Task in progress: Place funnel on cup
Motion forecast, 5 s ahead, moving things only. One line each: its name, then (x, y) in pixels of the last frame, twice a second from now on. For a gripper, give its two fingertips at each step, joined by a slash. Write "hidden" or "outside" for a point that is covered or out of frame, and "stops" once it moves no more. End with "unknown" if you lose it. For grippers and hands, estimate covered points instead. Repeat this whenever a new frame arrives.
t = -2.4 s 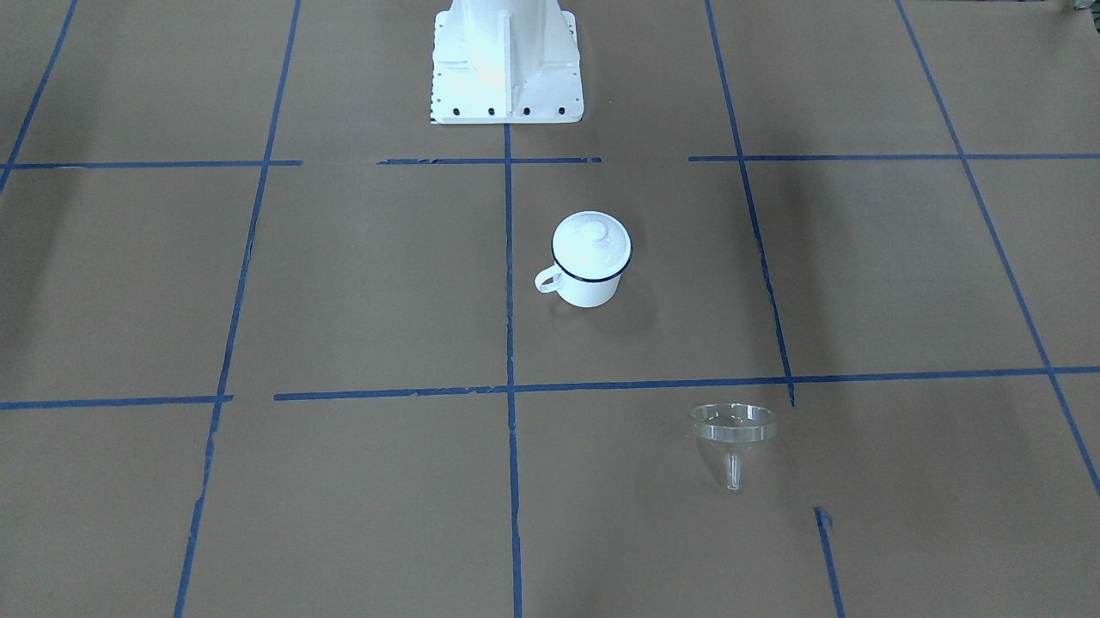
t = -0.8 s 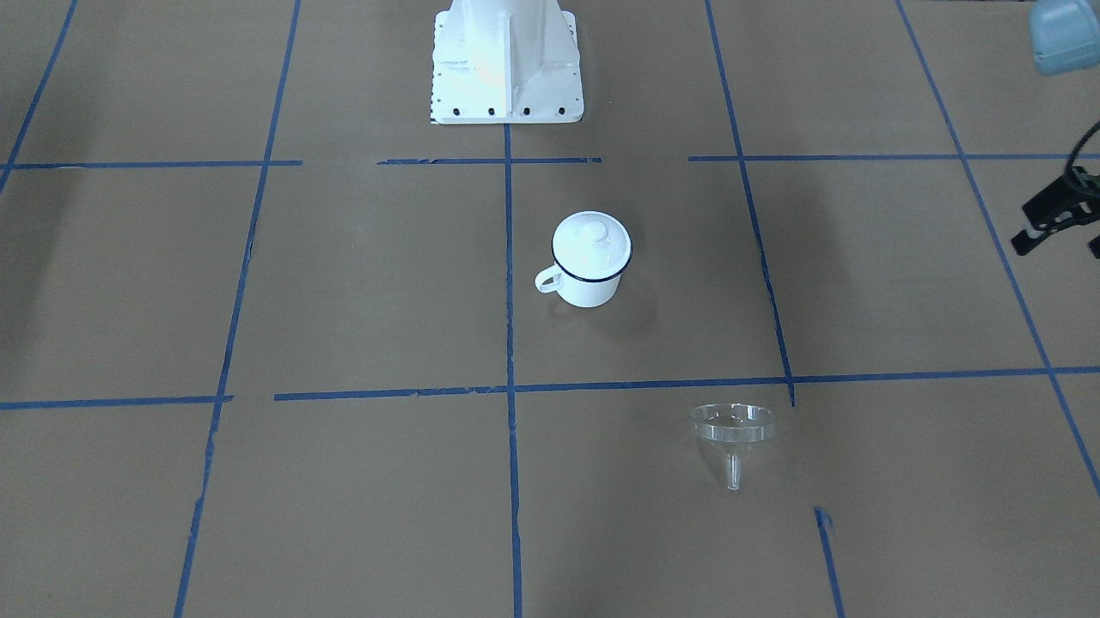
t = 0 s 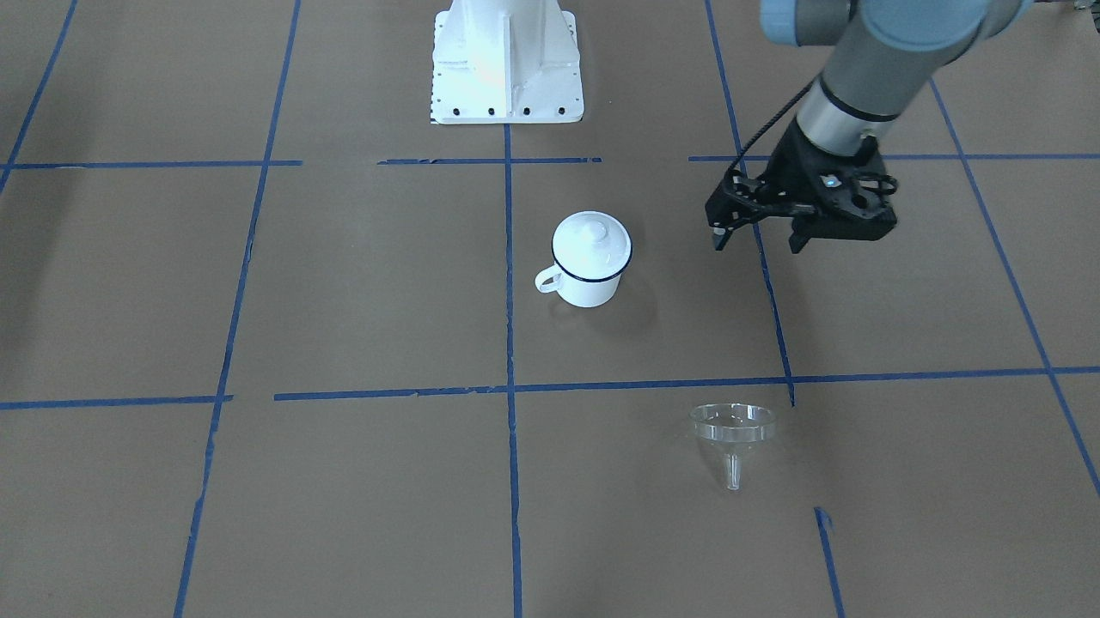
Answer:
white round lid with knob: (591, 244) (591, 244) (591, 244) (591, 244) (591, 244) (591, 244) (591, 243) (590, 242) (588, 241) (622, 247) (673, 257)
robot's left gripper: (790, 251)/(720, 248) (712, 239)/(643, 236) (661, 224)/(595, 222) (645, 227)/(580, 226) (638, 231)/(579, 229) (627, 235)/(575, 233) (615, 237)/(574, 235) (604, 237)/(576, 235) (601, 234)/(577, 232) (627, 219)/(601, 218) (692, 229)/(667, 227)

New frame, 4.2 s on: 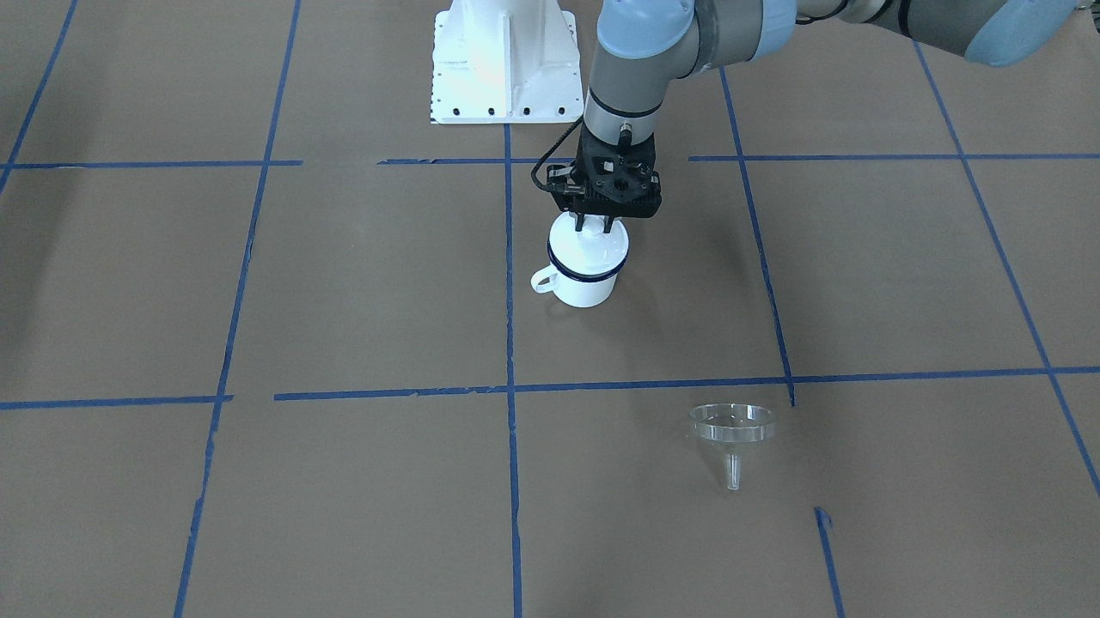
white round lid with knob: (588, 240) (639, 250) (690, 260) (714, 270) (711, 282) stops
robot's left gripper: (604, 230)/(580, 229) (645, 219)/(619, 217) (712, 239)/(688, 236) (734, 268)/(712, 266) (741, 279)/(694, 274) (753, 301)/(692, 303) (723, 347)/(684, 369) (733, 402)/(710, 435) (742, 427)/(723, 462) (731, 446)/(722, 463) (724, 459)/(723, 461)

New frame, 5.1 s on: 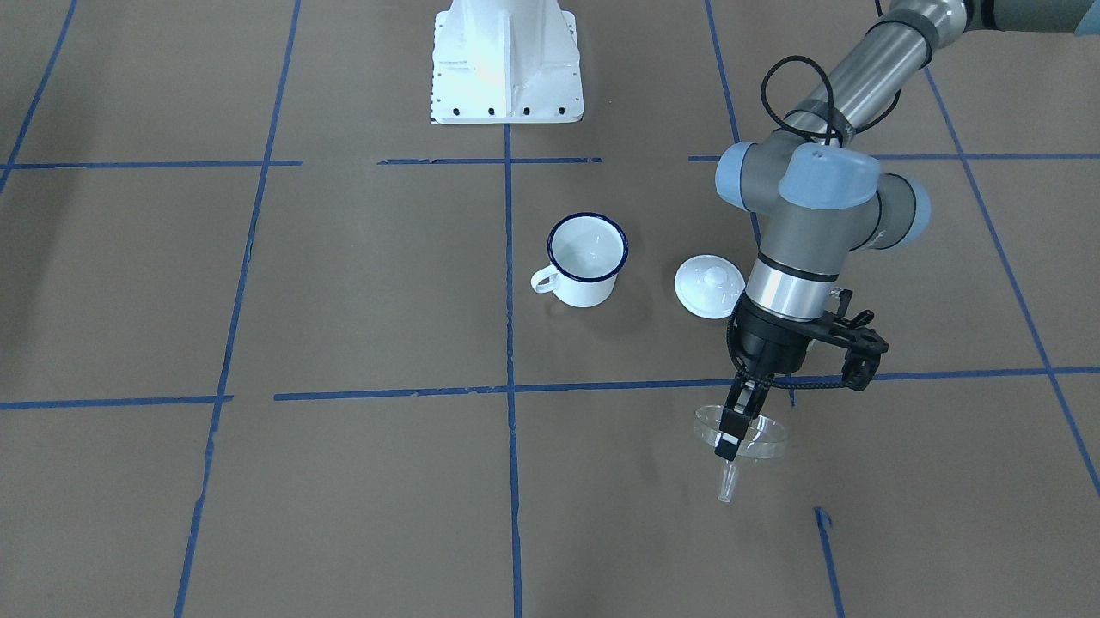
clear funnel: (739, 445) (713, 355) (687, 266) (658, 225) (626, 231) (595, 237) stops
robot's left gripper: (726, 456)/(725, 459) (718, 388)/(716, 390) (680, 273)/(677, 275) (604, 209)/(600, 210) (573, 210)/(569, 211) (559, 217)/(554, 218) (592, 211)/(538, 224) (604, 191)/(538, 200) (716, 235)/(644, 233) (979, 286)/(897, 276) outside

